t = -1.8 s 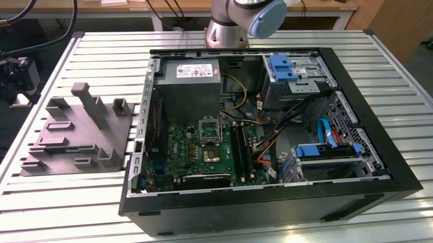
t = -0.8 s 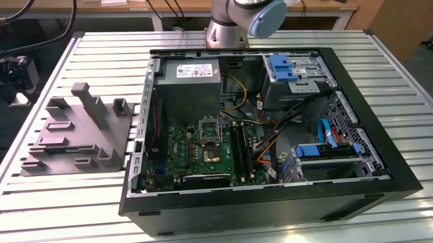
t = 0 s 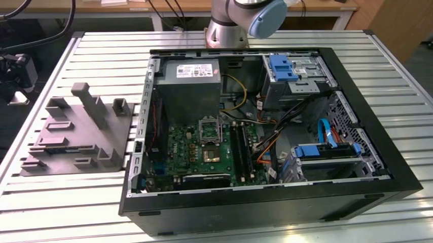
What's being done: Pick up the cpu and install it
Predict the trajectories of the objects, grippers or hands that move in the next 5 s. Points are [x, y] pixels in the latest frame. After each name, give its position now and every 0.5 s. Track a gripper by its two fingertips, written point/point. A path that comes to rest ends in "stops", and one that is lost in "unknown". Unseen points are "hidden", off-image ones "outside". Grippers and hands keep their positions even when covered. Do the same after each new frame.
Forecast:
silver CPU chip: [19, 99] [18, 98] [17, 98] [17, 98] [16, 97] [15, 96] [14, 94] [13, 93] [11, 91] [9, 89] [7, 87]
gripper: [37, 103]/[18, 104] [36, 102]/[17, 103] [36, 102]/[17, 103] [36, 101]/[17, 102] [35, 100]/[15, 101] [34, 99]/[14, 100] [33, 98]/[13, 99] [31, 97]/[12, 98] [30, 95]/[10, 96] [28, 94]/[8, 95] [26, 91]/[6, 92]

